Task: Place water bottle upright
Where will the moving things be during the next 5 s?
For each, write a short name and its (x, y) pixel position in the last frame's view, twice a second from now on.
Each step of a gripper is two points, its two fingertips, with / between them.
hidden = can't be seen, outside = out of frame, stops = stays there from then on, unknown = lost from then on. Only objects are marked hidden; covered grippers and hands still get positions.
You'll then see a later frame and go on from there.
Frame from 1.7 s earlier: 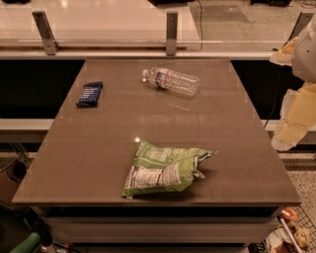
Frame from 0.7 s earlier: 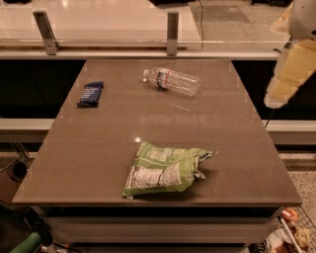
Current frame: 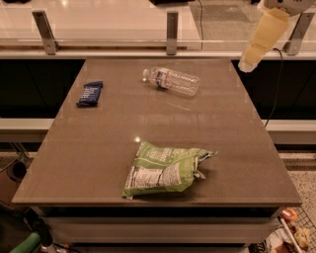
robot gripper with yellow fingers: (245, 69)/(259, 11) (225, 71)/(243, 20) (208, 76)/(229, 31) (195, 77)/(215, 35) (188, 77)/(207, 38) (184, 77)/(202, 41) (179, 80)/(195, 45) (173, 83)/(187, 49) (165, 85)/(177, 51) (163, 87)/(175, 54) (160, 89)/(172, 56)

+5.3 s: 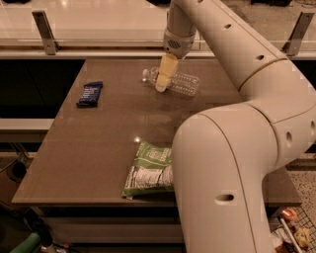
clear plastic water bottle: (172, 82) (172, 82) (172, 82) (169, 83) (168, 82) (170, 82) (178, 78) (192, 73) (204, 64) (214, 52) (214, 41)
robot gripper with yellow fingers: (160, 90)/(172, 58) (158, 92)/(171, 60) (157, 91)/(170, 65) (160, 88)/(166, 73) (159, 87)/(165, 73) (161, 87)/(167, 72) (168, 83)/(175, 68) (181, 77)/(187, 62) (194, 67)/(198, 53) (204, 55)/(208, 41) (205, 44)/(209, 29)

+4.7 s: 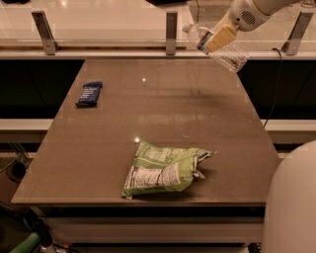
clear plastic water bottle: (216, 47) (213, 38) (209, 33) (204, 34) (198, 35) (192, 36) (189, 40) (188, 45) (188, 52) (189, 57) (189, 63)
robot gripper with yellow fingers: (206, 50)/(210, 36) (204, 41)/(209, 26) (201, 36)/(207, 21) (198, 37)/(205, 21) (193, 38)/(200, 22) (187, 40)/(195, 23) (184, 43)/(192, 27) (183, 49)/(191, 34) (183, 54)/(191, 40) (184, 60)/(192, 47) (184, 65)/(193, 53)

